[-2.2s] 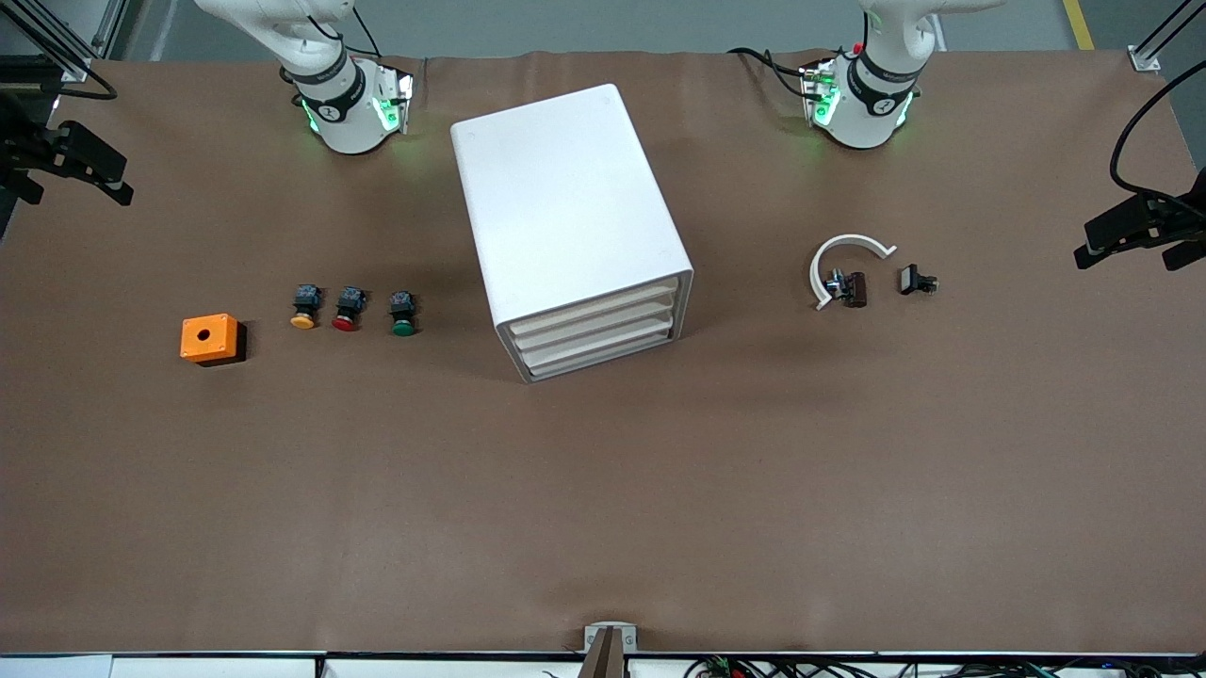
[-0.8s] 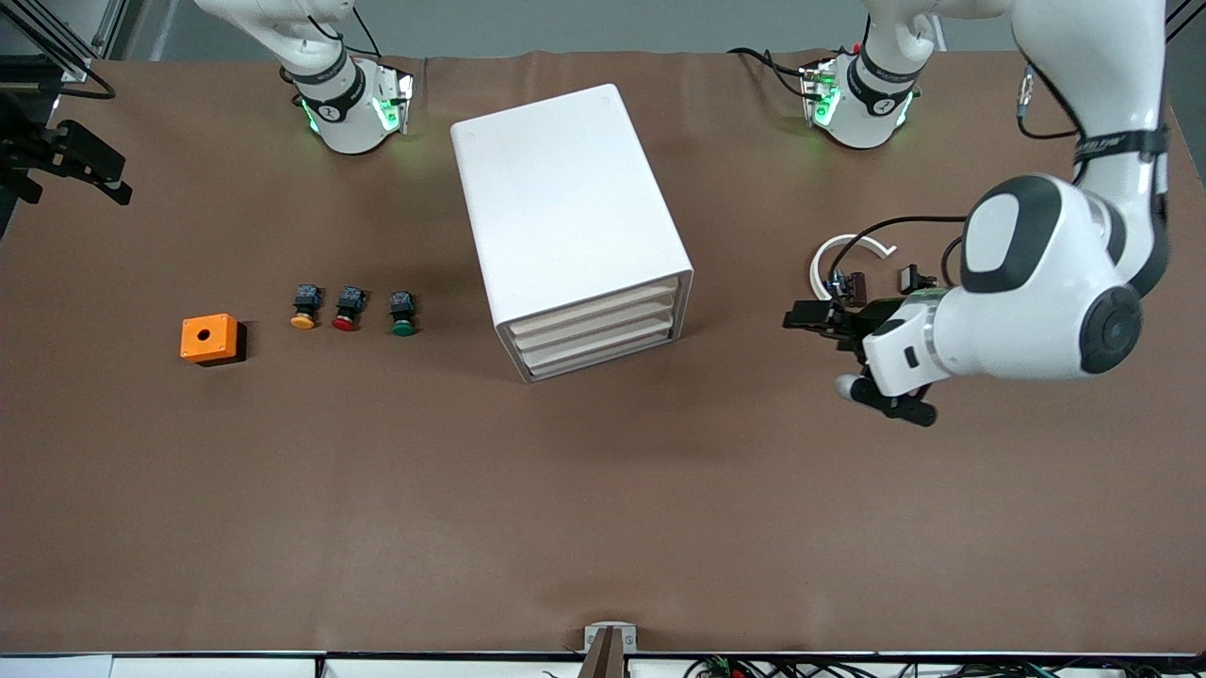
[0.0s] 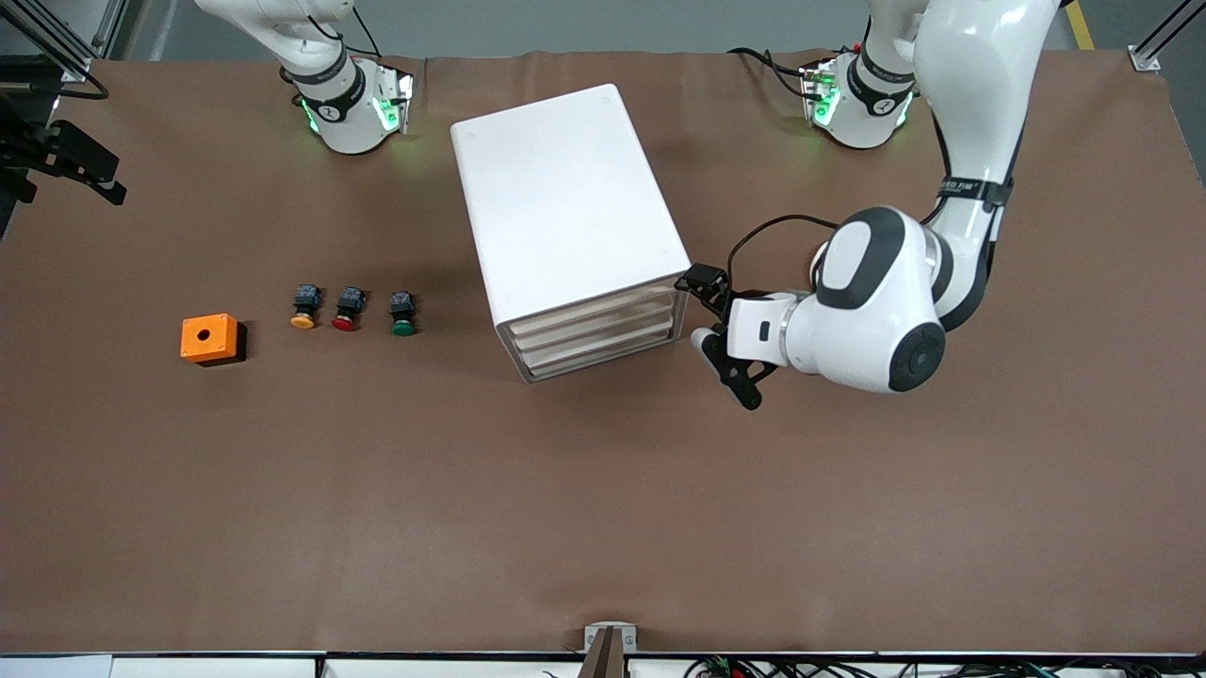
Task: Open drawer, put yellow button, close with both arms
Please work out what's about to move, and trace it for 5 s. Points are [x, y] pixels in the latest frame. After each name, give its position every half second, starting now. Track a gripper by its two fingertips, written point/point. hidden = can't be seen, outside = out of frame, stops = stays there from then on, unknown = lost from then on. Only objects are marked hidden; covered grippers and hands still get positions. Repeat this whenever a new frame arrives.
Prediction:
white drawer: [571, 213] [571, 213] [571, 213] [571, 213] [571, 213] [571, 213] [571, 213] [571, 213] [576, 226] [585, 247] [594, 268]
robot's left gripper: [679, 282]/[710, 324] [665, 289]/[684, 332] [647, 282]/[660, 328] [637, 288]/[649, 333] [630, 290]/[638, 338] [627, 294]/[633, 331] [620, 296]/[622, 308] [621, 298]/[622, 304] [628, 306]/[629, 312] [640, 326]/[641, 332] [652, 346]/[653, 352]
robot's right gripper: [36, 196]/[120, 198] [32, 195]/[116, 197] [52, 216]/[133, 217] [62, 239]/[142, 241] [84, 262]/[160, 263] [143, 288]/[210, 286] [196, 311]/[257, 309] [234, 311]/[289, 308] [224, 323]/[277, 317] [265, 327]/[312, 321] [273, 321]/[319, 314]

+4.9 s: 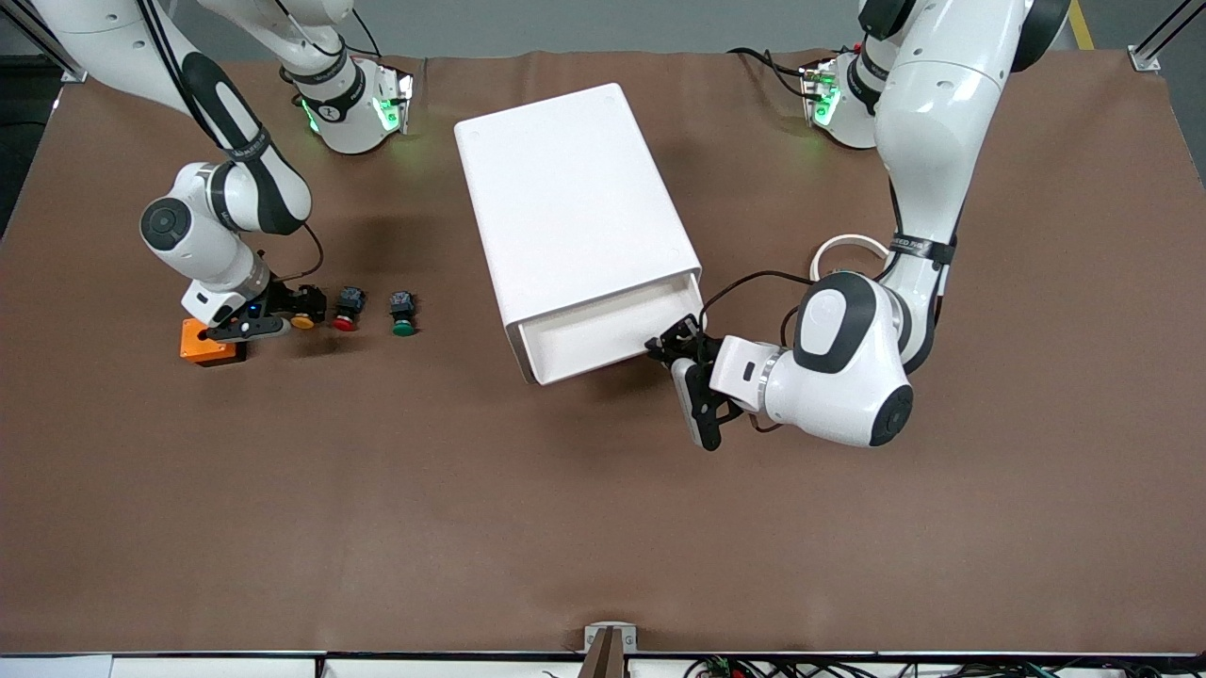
yellow push button: [305, 305] [305, 303] [302, 301] [299, 296] [392, 276] [527, 310] [598, 350] [617, 382] [621, 391] stops
white drawer: [592, 264] [601, 287] [610, 309] [616, 326] [614, 328] [609, 330] stops
robot's left gripper: [649, 342]/[651, 348] [661, 363]/[663, 369] [676, 387]/[679, 394] [694, 401]/[696, 407] [697, 401]/[707, 418] [737, 385]/[771, 434] [804, 370]/[844, 419] [817, 372]/[874, 411] [814, 376]/[875, 406] [795, 380]/[858, 402] [737, 410]/[800, 418]
robot's right gripper: [272, 323]/[317, 316] [282, 310]/[322, 305] [297, 299]/[317, 297] [281, 297]/[304, 296] [395, 263]/[419, 275] [530, 297]/[545, 322] [603, 333]/[611, 361] [626, 373]/[632, 399] [625, 378]/[633, 411] [626, 349]/[643, 404] [531, 321]/[570, 371]

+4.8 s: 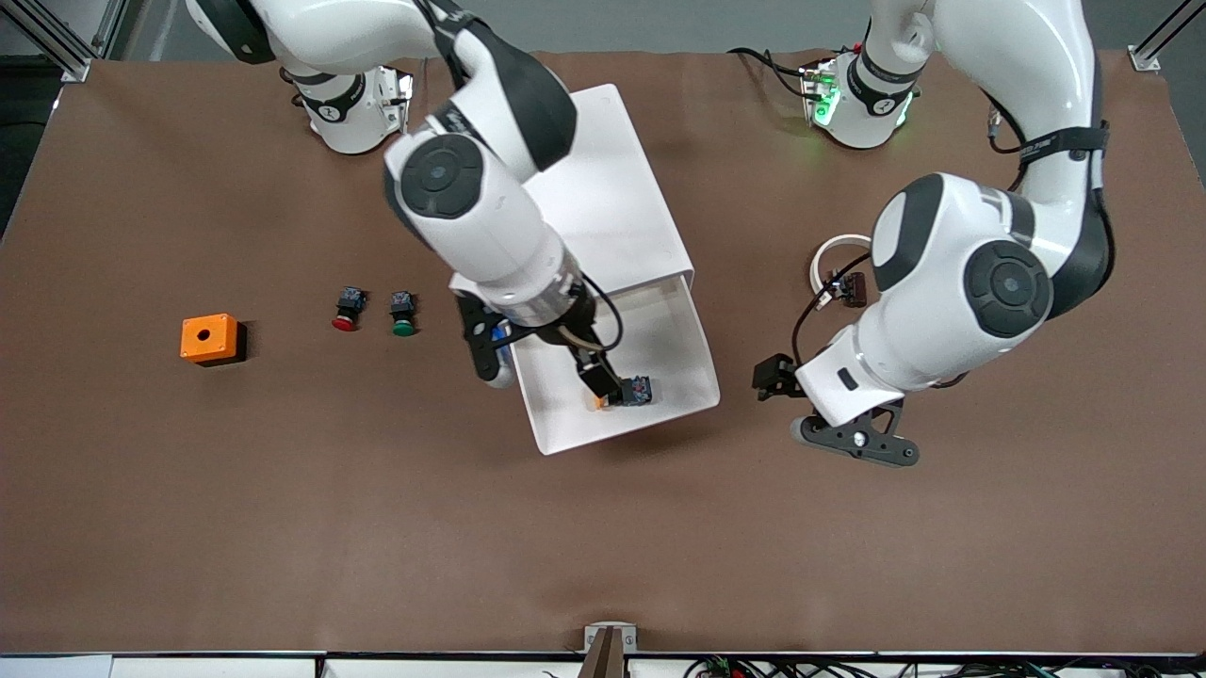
yellow push button: [624, 394] [624, 394] [621, 385] [617, 376] [613, 364] [599, 328] hidden hidden hidden hidden hidden
white drawer: [603, 330] [603, 330] [600, 321] [597, 312] [593, 300] [583, 263] [574, 230] [571, 216] stops
robot's left gripper: [761, 394]/[825, 409] [699, 441]/[759, 434] [672, 462]/[725, 443] [646, 450]/[698, 433] [613, 416]/[664, 401] [579, 370]/[632, 358] [564, 352]/[616, 340] [555, 338]/[607, 328] [553, 334]/[605, 325] [606, 380]/[658, 369] [720, 383]/[779, 379]
robot's right gripper: [590, 328]/[614, 385] [423, 320]/[484, 349] [266, 328]/[341, 335] [119, 259]/[201, 270] [67, 252]/[150, 243] [57, 261]/[143, 268] [55, 234]/[135, 244] [71, 212]/[151, 222] [70, 212]/[149, 224] [85, 213]/[160, 224] [60, 220]/[137, 227]

